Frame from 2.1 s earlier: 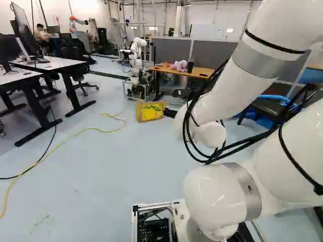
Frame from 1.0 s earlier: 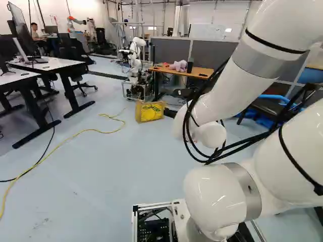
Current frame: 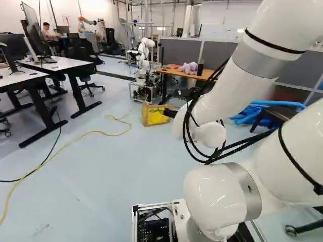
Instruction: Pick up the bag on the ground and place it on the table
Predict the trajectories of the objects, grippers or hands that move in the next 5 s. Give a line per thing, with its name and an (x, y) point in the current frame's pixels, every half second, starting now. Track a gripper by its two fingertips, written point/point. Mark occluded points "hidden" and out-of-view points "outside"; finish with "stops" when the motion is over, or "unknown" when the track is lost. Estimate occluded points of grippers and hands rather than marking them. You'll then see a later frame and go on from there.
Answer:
yellow jute tote bag: (157, 114) (160, 118) (163, 121) (165, 127) (167, 134) (170, 143) (172, 152) (175, 160) (176, 166) stops
robot's right gripper: (167, 109)/(189, 108) (167, 109)/(189, 108) (167, 109)/(189, 108) (167, 109)/(189, 108) (167, 109)/(189, 108) (167, 109)/(189, 108) (167, 109)/(189, 108) (167, 109)/(189, 108) (167, 109)/(189, 108) (168, 108)/(189, 108) (171, 113)/(192, 115)

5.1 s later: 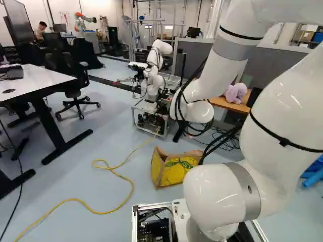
robot's right gripper: (172, 114)/(192, 117) (173, 120)/(193, 125) (173, 124)/(191, 130) (174, 123)/(191, 129) (175, 125)/(191, 131) (174, 128)/(191, 134) (174, 132)/(190, 138) (174, 134)/(189, 142) (175, 136)/(187, 147) (175, 139)/(184, 151) (177, 141)/(182, 155)

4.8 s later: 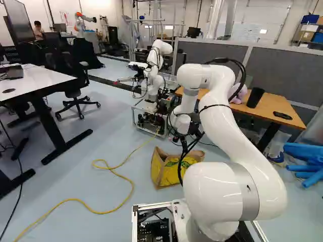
yellow jute tote bag: (177, 167) (177, 167) (177, 167) (177, 167) (177, 167) (177, 167) (176, 167) (176, 165) (176, 164) (175, 161) (174, 160)
robot's right gripper: (176, 140)/(183, 154) (177, 143)/(180, 157) (177, 146)/(179, 160) (176, 148)/(179, 163) (176, 151)/(178, 165) (176, 154)/(178, 168) (175, 156)/(177, 170) (176, 162)/(176, 166) (176, 162)/(176, 163) (177, 160)/(177, 160) (177, 157)/(177, 157)

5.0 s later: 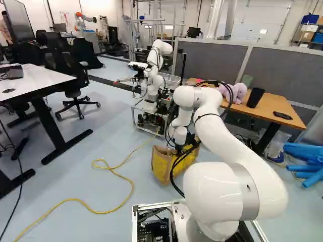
yellow jute tote bag: (174, 160) (175, 160) (175, 160) (176, 160) (179, 157) (180, 154) (180, 150) (181, 147) (181, 143) (181, 141) (182, 139)
robot's right gripper: (177, 157)/(177, 157) (178, 154)/(178, 155) (178, 151)/(179, 152) (179, 148)/(179, 149) (179, 145)/(180, 145) (180, 142)/(181, 142) (181, 139)/(181, 139) (181, 136)/(182, 136) (182, 132)/(182, 132) (182, 130)/(183, 130) (182, 128)/(183, 128)

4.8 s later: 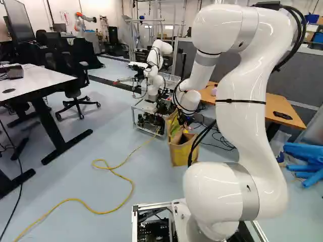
yellow jute tote bag: (182, 139) (182, 138) (182, 135) (182, 132) (182, 128) (181, 124) (181, 119) (180, 113) (180, 107) (180, 100) (180, 97)
robot's right gripper: (182, 128)/(183, 129) (182, 127)/(183, 127) (182, 125)/(183, 125) (182, 122)/(183, 122) (182, 118)/(182, 118) (181, 114)/(181, 114) (180, 109)/(181, 109) (180, 103)/(181, 104) (180, 98)/(181, 98) (179, 93)/(180, 93) (177, 90)/(178, 90)

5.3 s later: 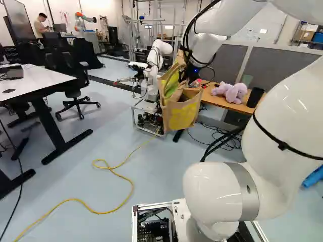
yellow jute tote bag: (180, 95) (182, 90) (183, 87) (182, 84) (181, 81) (181, 78) (183, 74) (184, 70) stops
robot's right gripper: (179, 88)/(180, 88) (182, 84)/(183, 84) (181, 81)/(181, 81) (179, 78)/(179, 79) (178, 75)/(178, 75) (177, 71)/(178, 71) (177, 66)/(178, 67) (178, 63)/(179, 64) stops

